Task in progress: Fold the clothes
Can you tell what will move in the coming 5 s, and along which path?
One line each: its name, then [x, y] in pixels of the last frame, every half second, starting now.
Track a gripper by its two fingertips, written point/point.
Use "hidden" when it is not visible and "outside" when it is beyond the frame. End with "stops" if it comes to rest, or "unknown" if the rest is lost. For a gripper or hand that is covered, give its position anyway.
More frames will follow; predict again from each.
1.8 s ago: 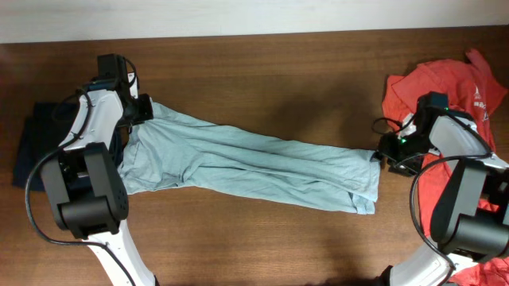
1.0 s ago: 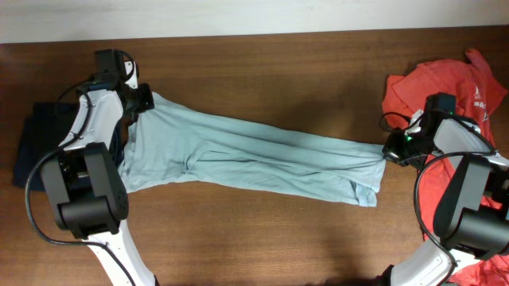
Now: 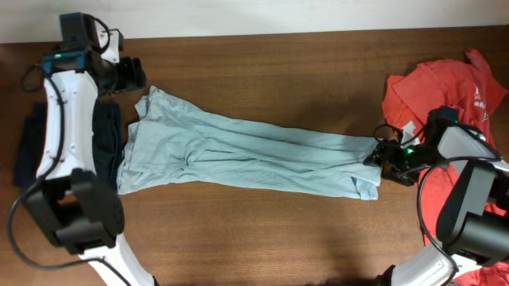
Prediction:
light blue shirt: [235, 153] [234, 153] [261, 151] [260, 149] [247, 150] [247, 150] [247, 150] [247, 150] [250, 150] [212, 144] [214, 151]
robot's left gripper: [117, 83]/[144, 78] [113, 81]/[141, 76] [114, 82]/[142, 76] [114, 82]/[142, 76] [114, 82]/[142, 76] [116, 97]/[146, 91] [164, 146]/[188, 139] [176, 154]/[202, 151] [207, 155]/[210, 155] [159, 132]/[159, 131] [218, 132]/[227, 134]
robot's right gripper: [363, 163]/[382, 176] [357, 173]/[358, 174] [406, 146]/[406, 146] [327, 131]/[328, 131] [245, 144]/[262, 140] [279, 141]/[299, 142] [327, 143]/[347, 149] [329, 144]/[349, 150] stops

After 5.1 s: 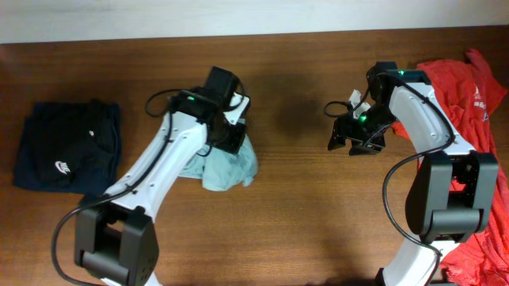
light blue shirt: [217, 153] [217, 151] [217, 151] [222, 148] [228, 145] [228, 144] [228, 144] [229, 144] [230, 146] stops
robot's left gripper: [223, 137]/[237, 142] [196, 121]/[196, 122] [209, 143]/[209, 143] [237, 112]/[237, 112] [232, 123]/[255, 132] [224, 161]/[241, 173] [231, 179]/[231, 179] [263, 172]/[263, 172] [266, 163]/[282, 166] [224, 158]/[224, 158] [213, 174]/[218, 175]

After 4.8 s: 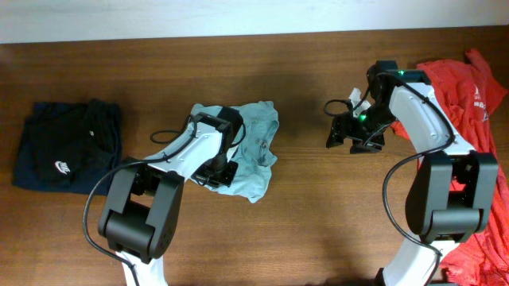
light blue shirt: [230, 149] [230, 149] [230, 149] [235, 150] [216, 137] [140, 125] [90, 129] [77, 136] stops
robot's left gripper: [215, 184]/[215, 184] [188, 117]/[218, 124] [173, 137]/[200, 134] [200, 148]/[214, 146] [206, 148]/[208, 148] [115, 110]/[118, 109] [39, 130]/[42, 129] outside/[35, 143] [63, 119]/[63, 119] [91, 147]/[92, 147] [33, 131]/[89, 124]
robot's right gripper: [328, 146]/[351, 151] [328, 147]/[351, 153] [328, 147]/[351, 153] [328, 147]/[351, 153] [328, 147]/[351, 153] [328, 147]/[351, 153] [328, 148]/[351, 154] [329, 150]/[351, 156] [329, 152]/[352, 158] [332, 151]/[353, 157] [368, 118]/[412, 112]

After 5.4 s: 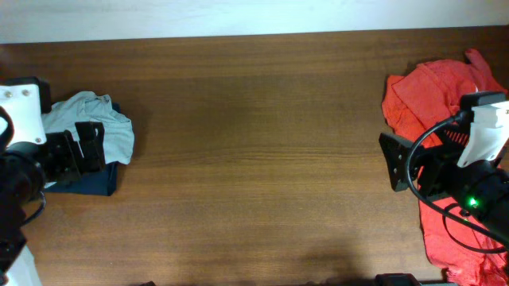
robot's left gripper: [40, 136]/[99, 129] [43, 140]/[101, 133] [43, 140]/[101, 133] [43, 140]/[101, 133] [43, 140]/[101, 133] [43, 140]/[102, 133] [44, 140]/[102, 133] [43, 140]/[102, 133] [44, 140]/[102, 133] [79, 90]/[134, 98] [121, 154]/[170, 165]
robot's right gripper: [381, 137]/[433, 126] [378, 130]/[428, 121] [365, 113]/[411, 108] [351, 111]/[391, 114] [361, 152]/[408, 118] [345, 206]/[385, 177] [330, 215]/[364, 188] [324, 221]/[355, 195] stops

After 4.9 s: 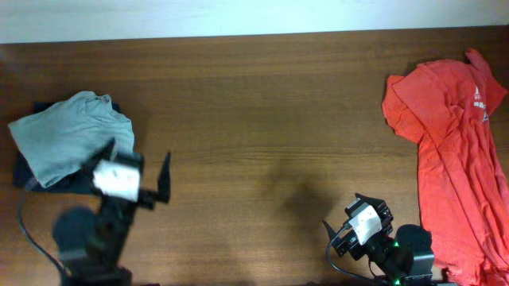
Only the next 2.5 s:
robot's left gripper: [114, 142]/[164, 153] [134, 173]/[180, 184] [145, 177]/[187, 189] stops

